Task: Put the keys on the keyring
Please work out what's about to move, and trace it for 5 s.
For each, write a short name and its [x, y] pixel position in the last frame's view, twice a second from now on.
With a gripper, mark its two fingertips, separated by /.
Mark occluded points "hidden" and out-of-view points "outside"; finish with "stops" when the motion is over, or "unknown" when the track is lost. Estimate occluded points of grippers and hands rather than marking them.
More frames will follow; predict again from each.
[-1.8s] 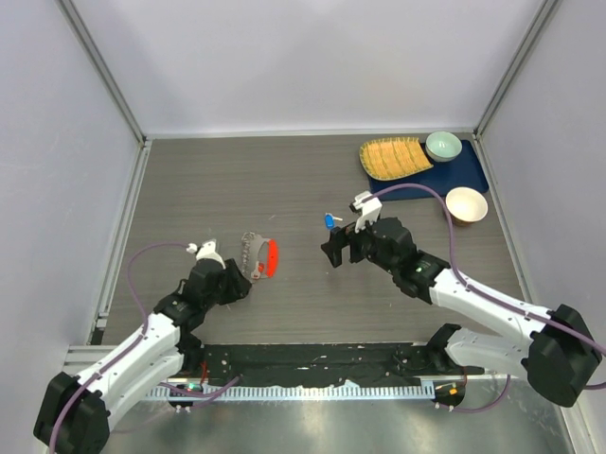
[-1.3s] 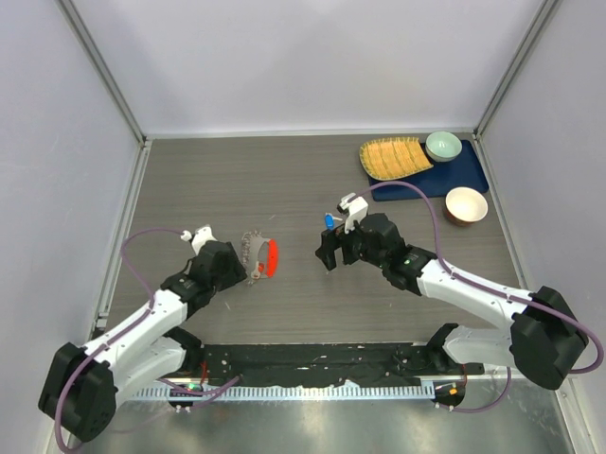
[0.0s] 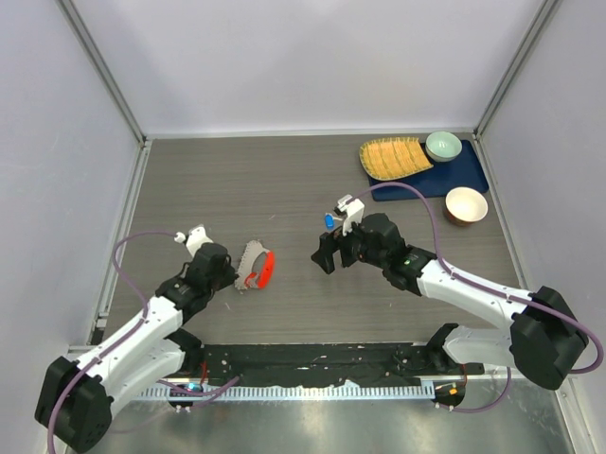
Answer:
metal keyring holder with red handle: [255, 265] [261, 265] [265, 264] [266, 264] [267, 264] [268, 264] [267, 265] [267, 265] [270, 270] [277, 278] [288, 282]
key with red tag: [249, 280] [255, 280] [259, 280] [261, 280] [262, 280] [262, 280] [262, 280] [262, 280] [263, 283] [264, 292] [281, 299]
robot's left gripper: [231, 269]/[231, 269] [237, 269]/[237, 269] [233, 273]/[243, 269] [235, 284]/[245, 280] [245, 287]/[251, 285] [250, 242]/[259, 239] [264, 233]/[272, 232] [264, 236]/[271, 235] [269, 238]/[269, 238] [281, 248]/[281, 248] [299, 256]/[299, 256]
robot's right gripper: [313, 256]/[335, 240] [308, 262]/[329, 244] [308, 263]/[329, 246] [308, 266]/[329, 249] [308, 266]/[329, 249] [309, 266]/[329, 248] [312, 268]/[332, 249] [312, 268]/[333, 249] [312, 266]/[333, 247] [310, 269]/[325, 249] [313, 268]/[319, 255]

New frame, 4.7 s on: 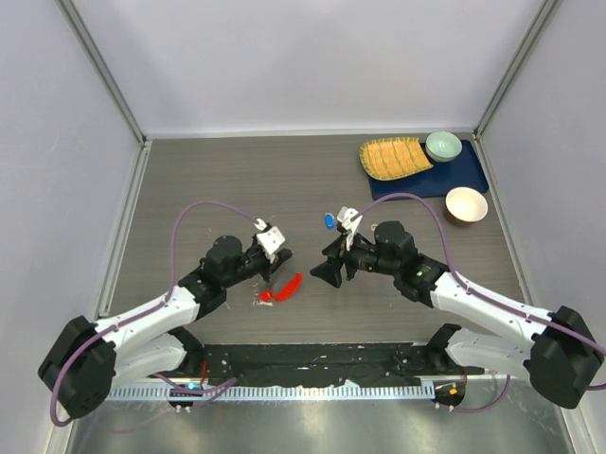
metal keyring holder with red handle: [282, 281] [294, 283] [304, 285] [303, 287] [305, 285] [307, 284] [309, 284] [314, 292] [313, 294] [313, 296] [300, 286]
key with red tag: [264, 298] [295, 299] [322, 300] [315, 294] [320, 292] [320, 289] stops
robot's left gripper: [291, 252]/[291, 252] [302, 263]/[302, 263] [304, 267]/[304, 267] [305, 267]/[305, 267] [303, 268]/[303, 268] [299, 265]/[301, 272] [299, 262]/[305, 278] [306, 269]/[309, 284] [311, 279]/[312, 282] [312, 280]/[312, 280] [297, 267]/[297, 267]
robot's right gripper: [311, 271]/[322, 252] [314, 268]/[318, 256] [312, 272]/[315, 262] [309, 268]/[310, 261] [307, 268]/[307, 266] [307, 269]/[307, 269] [314, 267]/[314, 267] [317, 278]/[317, 278] [316, 280]/[316, 280] [316, 282]/[316, 280] [316, 277]/[321, 266]

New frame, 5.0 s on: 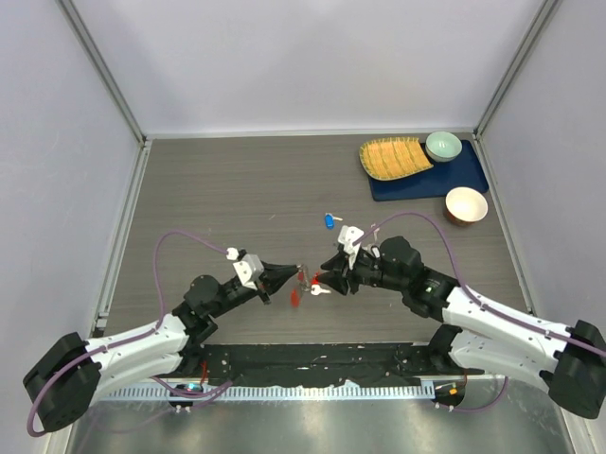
metal keyring holder with red handle: [299, 286] [306, 283] [298, 280] [300, 282] [301, 279] [303, 275] [312, 279] [312, 284] [311, 286] [310, 288] [306, 292]
key with red tag: [318, 285] [302, 292] [300, 280] [297, 288] [303, 284] [318, 278] [320, 283] [316, 292] [314, 294] [314, 297] [311, 301]
robot's left gripper: [297, 267]/[297, 267] [296, 260]/[296, 260] [295, 259]/[295, 259] [296, 261]/[296, 261] [293, 258]/[297, 264] [293, 259]/[301, 273] stops
robot's right gripper: [316, 277]/[320, 266] [306, 262]/[310, 254] [301, 265]/[304, 256] [300, 263]/[301, 259] [300, 257]/[300, 257] [308, 250]/[308, 250] [318, 263]/[318, 263] [312, 273]/[312, 273] stops

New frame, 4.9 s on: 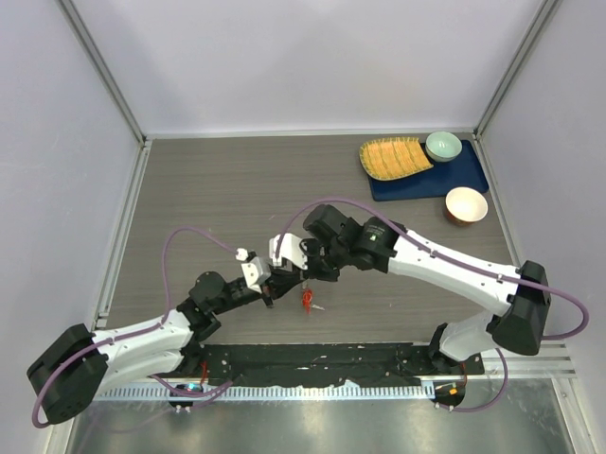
metal keyring holder with red handle: [307, 292] [304, 291] [298, 283] [298, 283] [299, 281] [299, 280] [299, 279] [303, 272] [305, 273] [305, 277] [306, 283]
key with red tag: [312, 301] [311, 301] [306, 293] [306, 293] [305, 294] [303, 295] [303, 294] [302, 283] [303, 283] [305, 285] [305, 290]
robot's left gripper: [304, 275]/[304, 275] [297, 272]/[297, 272] [293, 265]/[293, 265] [295, 267]/[295, 267] [295, 261]/[295, 261] [294, 260]/[294, 260] [294, 260]/[294, 260] [289, 248]/[295, 255] [290, 252]/[296, 258] [296, 263]/[300, 269] [295, 261]/[298, 267]
robot's right gripper: [309, 276]/[309, 275] [324, 265]/[329, 254] [328, 250]/[338, 240] [309, 256]/[315, 244] [298, 264]/[302, 252] [297, 258]/[300, 251] [296, 257]/[296, 257] [300, 248]/[300, 248] [305, 251]/[305, 251] [305, 256]/[305, 256] [303, 258]/[303, 258]

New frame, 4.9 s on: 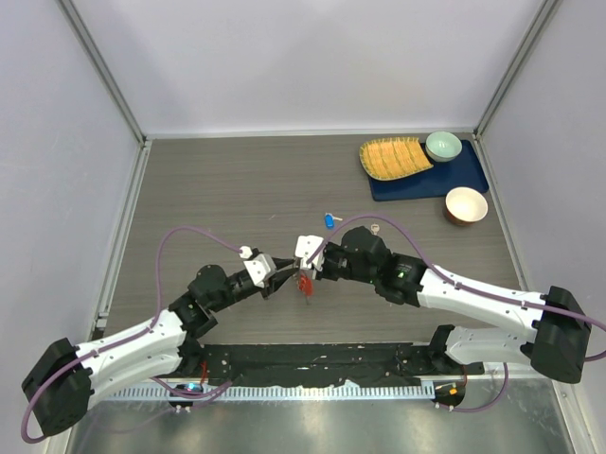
metal keyring holder with red handle: [304, 280] [319, 299] [328, 311] [329, 311] [329, 311] [329, 311] [329, 311] [329, 311] [325, 307] [317, 284] [312, 273]
key with red tag: [305, 290] [303, 286] [302, 283] [303, 283] [302, 283] [301, 282] [301, 282] [301, 282] [303, 278] [308, 263] [313, 256]
robot's left gripper: [295, 261]/[298, 268] [292, 256]/[295, 263] [294, 265]/[300, 276] [289, 271]/[299, 283] [288, 271]/[298, 283] [288, 272]/[299, 284] [289, 271]/[300, 283] [289, 271]/[300, 284] [290, 271]/[300, 284] [298, 273]/[305, 290] [304, 261]/[310, 277]
robot's right gripper: [303, 258]/[303, 258] [303, 260]/[303, 260] [313, 260]/[316, 255] [337, 292]/[345, 287] [338, 298]/[344, 295] [340, 301]/[340, 301] [339, 299]/[342, 297] [334, 299]/[339, 296] [337, 298]/[337, 298] [328, 275]/[328, 275] [315, 257]/[315, 257]

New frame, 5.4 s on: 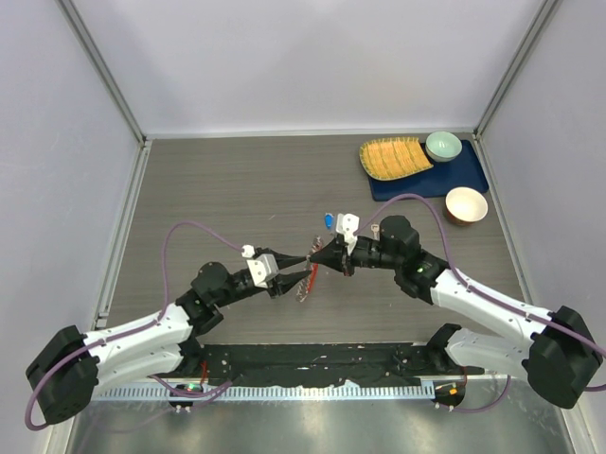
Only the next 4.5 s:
metal keyring holder with red handle: [310, 270] [309, 270] [307, 273] [305, 277] [292, 281] [296, 287] stops
key with red tag: [317, 253] [305, 253] [299, 254] [303, 259] [283, 264] hidden hidden hidden hidden hidden
robot's left gripper: [306, 259]/[311, 270] [298, 253]/[304, 265] [307, 261]/[309, 266] [309, 265]/[309, 265] [292, 273]/[292, 273] stops
robot's right gripper: [310, 257]/[310, 257] [311, 260]/[311, 260] [311, 262]/[311, 262] [311, 264]/[311, 262] [324, 258]/[338, 243] [358, 236]/[375, 234] [367, 238]/[379, 237] [371, 245]/[379, 245] stops

